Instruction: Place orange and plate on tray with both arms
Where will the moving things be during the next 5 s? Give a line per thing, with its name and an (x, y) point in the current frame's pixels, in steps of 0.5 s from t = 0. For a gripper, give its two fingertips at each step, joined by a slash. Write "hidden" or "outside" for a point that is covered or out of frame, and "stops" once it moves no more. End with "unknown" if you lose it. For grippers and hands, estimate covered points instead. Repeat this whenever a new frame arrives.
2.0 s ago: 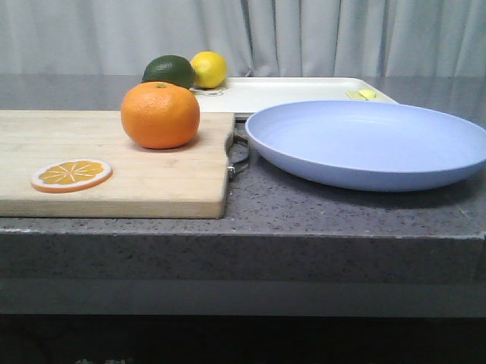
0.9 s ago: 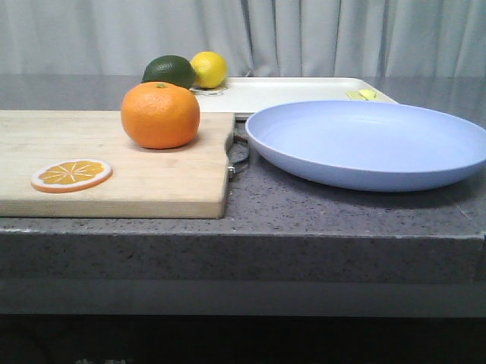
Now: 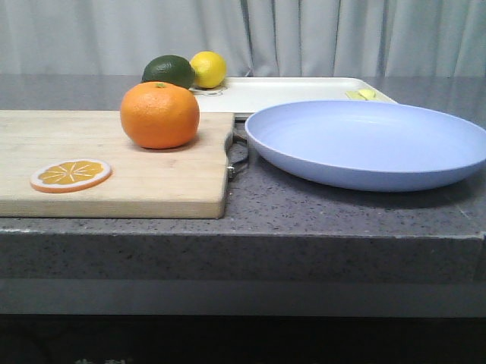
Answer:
whole orange: (160, 115) (160, 115) (160, 115) (160, 115) (160, 115) (160, 115) (164, 104) (213, 63) (333, 61) (352, 111) (355, 120)
robot's left gripper: outside outside outside outside outside (142, 55)/(195, 56) (148, 120)/(196, 128) (194, 52)/(236, 54) (335, 78)/(385, 85) (338, 102)/(402, 114) (362, 46)/(390, 48)

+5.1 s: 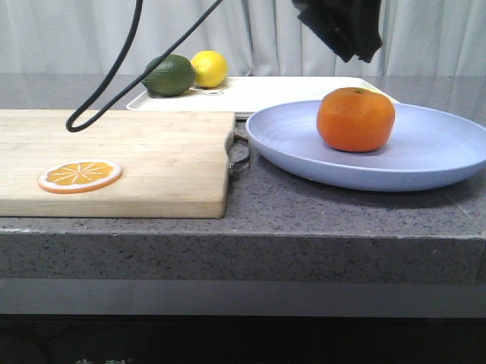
whole orange: (355, 120) (355, 120) (355, 120) (355, 120) (355, 120) (352, 115) (327, 84) (267, 27) (235, 47) (231, 63) (227, 79)
light blue plate: (369, 145) (369, 145) (369, 145) (369, 145) (369, 145) (368, 140) (357, 104) (314, 41) (270, 59) (266, 74) (262, 89)
robot's left gripper: (367, 47)/(377, 48) (307, 89)/(307, 89) (178, 76)/(178, 76) outside outside outside stops
robot's right gripper: outside outside outside outside (459, 94)/outside (467, 125)/(475, 127) (463, 64)/(468, 66) (408, 15)/(412, 17) (333, 59)/(336, 60) (332, 78)/(343, 84) (389, 28)/(390, 28)

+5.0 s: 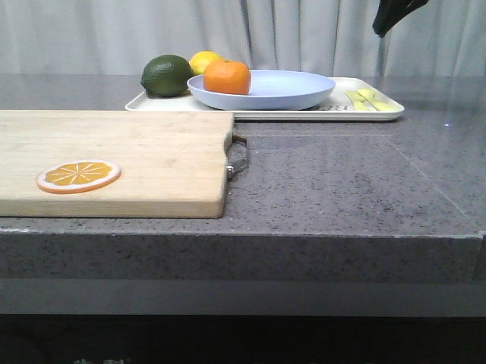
robot's right gripper: (390, 28)/(390, 28) outside outside outside outside stops

